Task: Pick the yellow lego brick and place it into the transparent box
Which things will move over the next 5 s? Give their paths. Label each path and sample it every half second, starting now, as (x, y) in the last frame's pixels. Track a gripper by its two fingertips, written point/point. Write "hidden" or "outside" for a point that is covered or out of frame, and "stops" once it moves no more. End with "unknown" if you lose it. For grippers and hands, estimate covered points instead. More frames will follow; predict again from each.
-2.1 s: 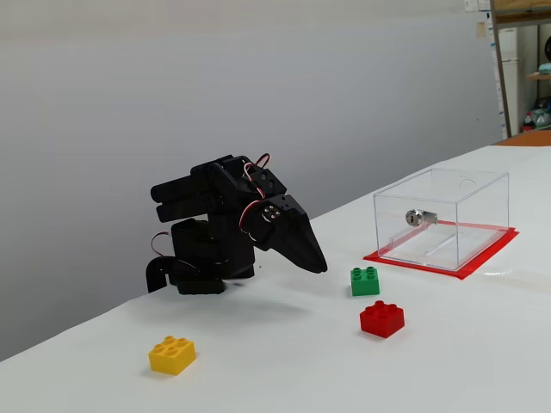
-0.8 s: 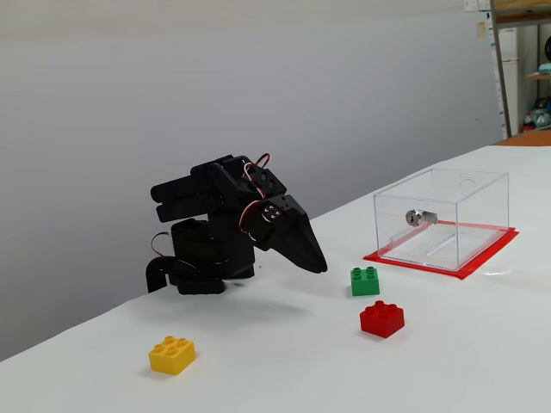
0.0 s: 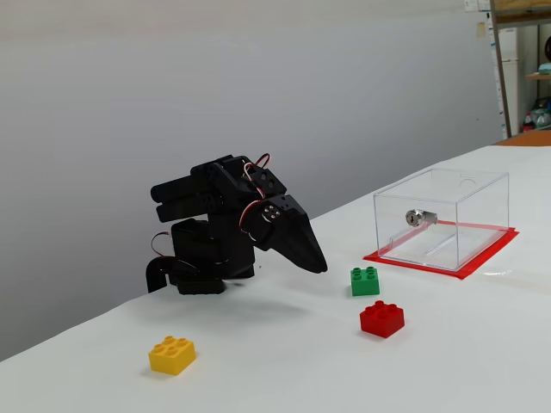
gripper: (316, 288)/(316, 288) (316, 288)/(316, 288) (316, 288)/(316, 288) (318, 285)/(317, 286) (324, 245)/(323, 245) (320, 226)/(320, 226) (288, 205)/(287, 205) (249, 204)/(249, 204) (183, 238)/(182, 238) (165, 295)/(142, 297) (178, 307)/(150, 309)

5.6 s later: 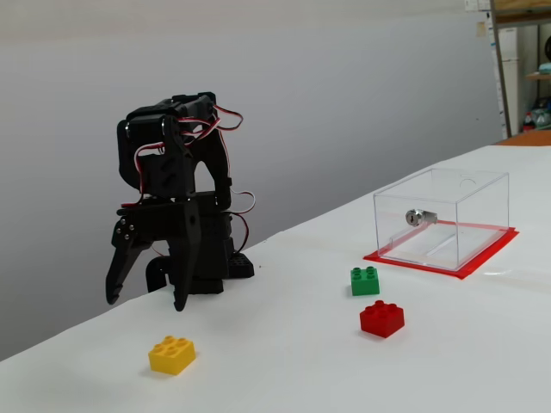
yellow lego brick: (172, 355) (172, 355) (172, 355) (172, 355) (176, 356) (180, 356) (184, 306) (227, 219) (279, 175) (332, 143) (378, 119)
gripper: (171, 311)/(120, 313) (175, 331)/(124, 332) (186, 345)/(135, 346) (191, 354)/(141, 354) (193, 358)/(152, 358) (193, 358)/(174, 358) (199, 318)/(179, 320) (245, 229)/(223, 233) (320, 164)/(303, 169) (368, 133)/(360, 138) (377, 121)/(377, 125)

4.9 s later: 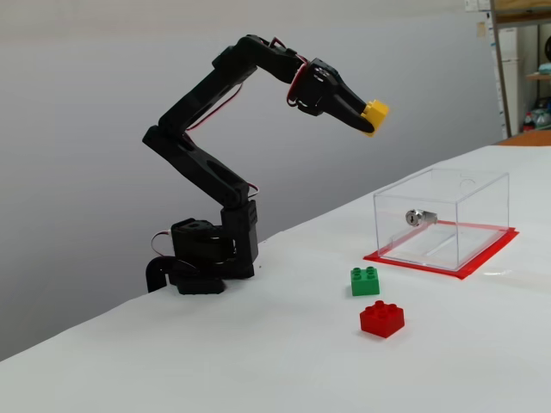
yellow lego brick: (374, 117) (395, 129) (418, 142) (440, 154) (440, 154) (441, 188) (443, 222) (448, 225) stops
gripper: (377, 123)/(376, 127) (386, 127)/(390, 130) (409, 149)/(414, 152) (433, 159)/(439, 163) (433, 159)/(439, 163) (433, 159)/(440, 164) (434, 159)/(440, 164) (437, 155)/(443, 160) (414, 145)/(414, 145) (378, 149)/(378, 149) (334, 205)/(334, 205)

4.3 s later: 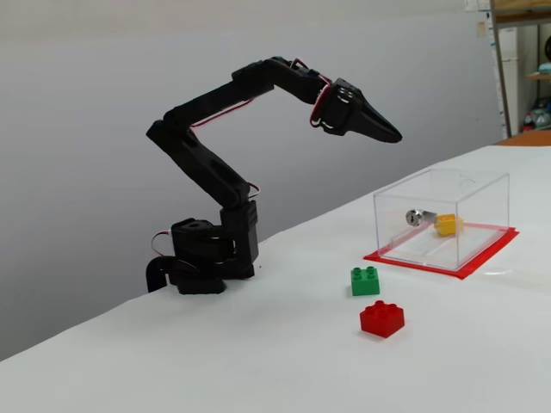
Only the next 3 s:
gripper: (399, 143)/(399, 143) (348, 178)/(348, 179) (323, 239)/(323, 239) (318, 276)/(318, 276) (314, 288)/(314, 288) stops

